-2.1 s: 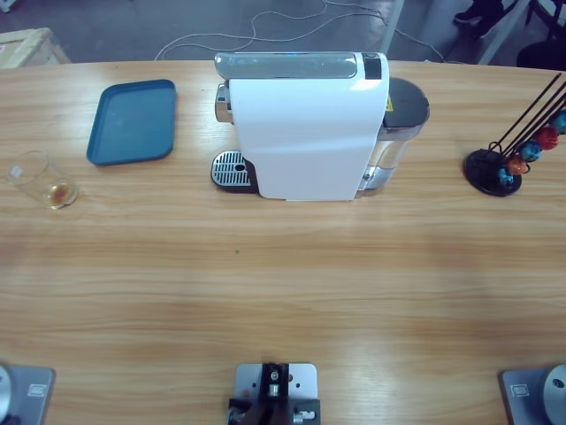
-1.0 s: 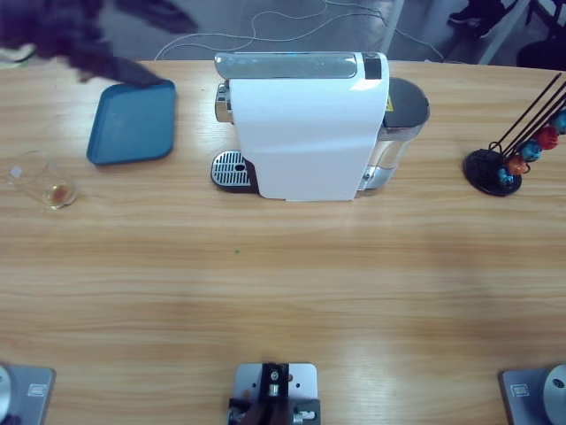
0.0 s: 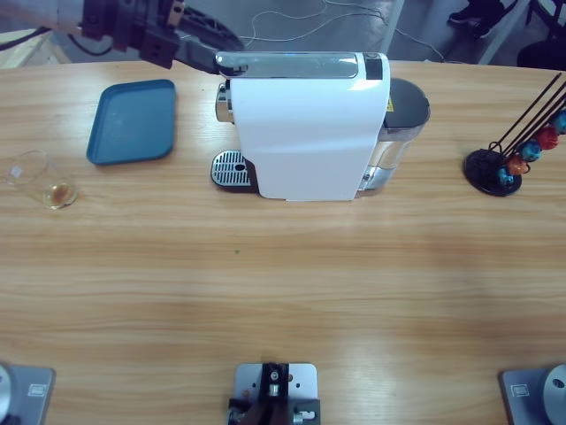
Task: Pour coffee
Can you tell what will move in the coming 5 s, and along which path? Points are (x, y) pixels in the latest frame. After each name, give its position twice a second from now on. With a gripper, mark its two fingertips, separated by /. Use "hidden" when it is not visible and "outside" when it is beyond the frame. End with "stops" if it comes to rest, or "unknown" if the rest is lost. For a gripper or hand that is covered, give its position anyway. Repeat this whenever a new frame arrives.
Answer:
chrome coffee machine lever: (287, 65) (290, 43) (355, 28) stops
blue coffee capsule: hidden hidden hidden hidden hidden hidden hidden hidden (544, 31) (447, 35) (350, 40)
left gripper: (230, 69)/(244, 47) outside outside (175, 85)/(111, 44) (196, 116)/(125, 73) (196, 115)/(125, 73) (196, 115)/(126, 73) (196, 117)/(126, 76) (169, 108)/(101, 73) (137, 106)/(74, 72) (105, 103)/(47, 72)
right gripper: outside outside outside outside (553, 108)/(563, 93) outside outside outside (532, 58)/(545, 19) (440, 61)/(450, 24) (347, 64)/(356, 28)

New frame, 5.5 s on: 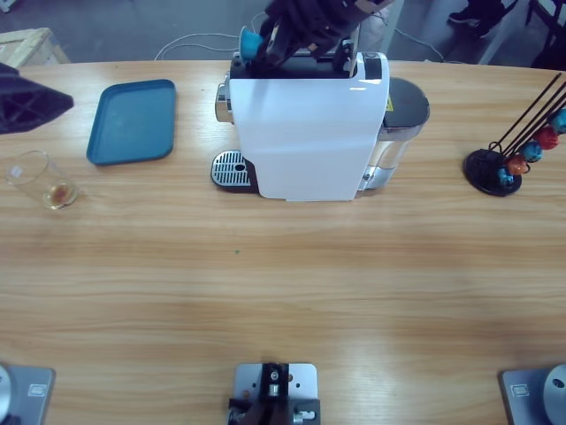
chrome coffee machine lever: (355, 28) (355, 28) (356, 28) (356, 28) (356, 28) (356, 28) (356, 28) (356, 28) (356, 28) (352, 28) (326, 27)
blue coffee capsule: (253, 44) (258, 45) (263, 42) (259, 36) (256, 55) (255, 54) (257, 53) hidden hidden hidden hidden
left gripper: (73, 101)/(19, 72) (73, 101)/(19, 72) (74, 102)/(20, 73) (77, 107)/(22, 77) (82, 120)/(27, 88) (82, 120)/(27, 88) (82, 120)/(27, 88) (82, 112)/(27, 82) (75, 104)/(21, 75) (73, 104)/(19, 74) (57, 95)/(7, 69)
right gripper: (254, 67)/(262, 33) (259, 68)/(267, 33) (267, 66)/(273, 28) (266, 61)/(269, 21) (264, 77)/(267, 40) (261, 75)/(265, 38) (263, 74)/(268, 38) (249, 85)/(272, 25) (388, 55)/(417, 2) outside outside

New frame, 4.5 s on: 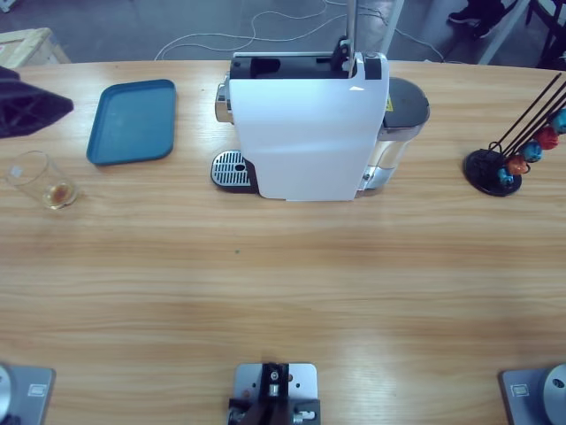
chrome coffee machine lever: (352, 28) (326, 27) (309, 41) (291, 55) (285, 62) stops
clear glass cup: (42, 180) (42, 180) (42, 180) (42, 180) (42, 180) (42, 180) (42, 180) (43, 180) (45, 179) (46, 179) (66, 174)
left gripper: (73, 104)/(19, 74) (57, 95)/(7, 69) (53, 99)/(5, 72) (49, 103)/(3, 76) (40, 99)/(1, 73) (27, 90)/(0, 66) (36, 144)/(2, 124) (48, 166)/(9, 150) (62, 168)/(20, 154) (75, 169)/(31, 158) (97, 167)/(53, 156)
right gripper: outside outside outside (232, 62)/(230, 48) (233, 62)/(229, 31) (234, 61)/(226, 2) (306, 129)/(358, 80) (332, 164)/(407, 122) (329, 178)/(402, 139) (326, 192)/(396, 157) (351, 184)/(422, 146)

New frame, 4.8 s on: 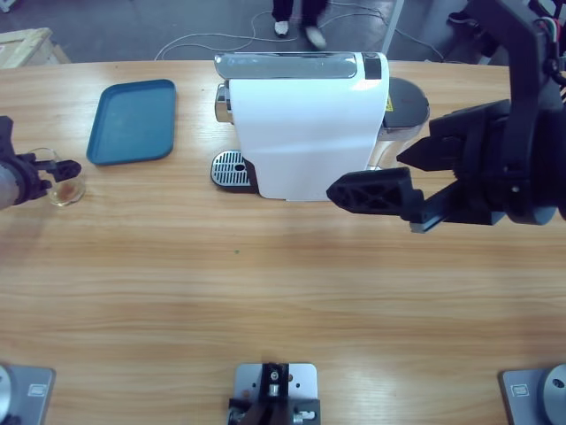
clear glass cup: (51, 176) (88, 170) (187, 146) (203, 149) (219, 151) stops
left gripper: (81, 167)/(37, 157) (120, 166)/(78, 156) (212, 161)/(189, 120) (227, 165)/(208, 124) (242, 168)/(226, 128) (244, 174)/(229, 134) (242, 179)/(228, 139) (200, 161)/(178, 118) (136, 154)/(104, 107) (107, 167)/(71, 120) (119, 164)/(82, 120)
right gripper: (326, 192)/(396, 157) (389, 171)/(460, 129) outside outside outside outside outside outside outside outside outside

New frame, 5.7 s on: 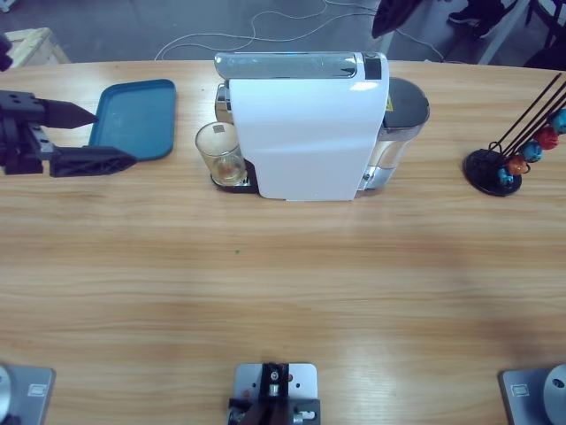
left gripper: (137, 159)/(98, 119) (137, 159)/(98, 119) (138, 159)/(99, 119) (139, 160)/(99, 120) (142, 162)/(105, 121) (146, 166)/(110, 123) (148, 174)/(111, 131) (141, 181)/(105, 135) (130, 184)/(95, 135) (120, 187)/(85, 134) (122, 197)/(88, 145)
right gripper: (373, 37)/(377, 31) (371, 44)/(374, 38) (370, 49)/(373, 42) (367, 57)/(371, 50) (364, 14)/(393, 8) (356, 17)/(426, 11) (356, 19)/(428, 11) outside outside (531, 170)/(564, 133) (529, 178)/(564, 140)

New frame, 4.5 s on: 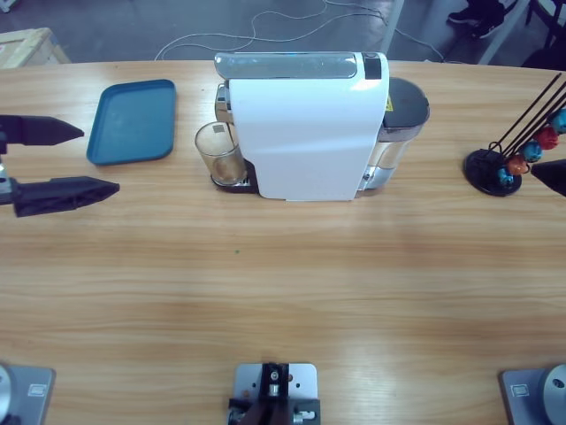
left gripper: (120, 187)/(85, 134) (122, 197)/(88, 145) (122, 198)/(88, 144) (122, 200)/(88, 146) (123, 204)/(88, 149) (118, 201)/(84, 146) (116, 202)/(82, 147) (115, 199)/(80, 145) (143, 187)/(109, 136) (182, 174)/(150, 127) (217, 166)/(188, 123)
right gripper: (531, 170)/(564, 133) (529, 178)/(564, 140) (530, 192)/(564, 152) (537, 197)/(564, 157) (541, 173)/(564, 135) (532, 184)/(564, 145) (526, 191)/(564, 151) (519, 200)/(562, 158) (502, 205)/(545, 162) (485, 215)/(529, 171) (484, 243)/(527, 197)

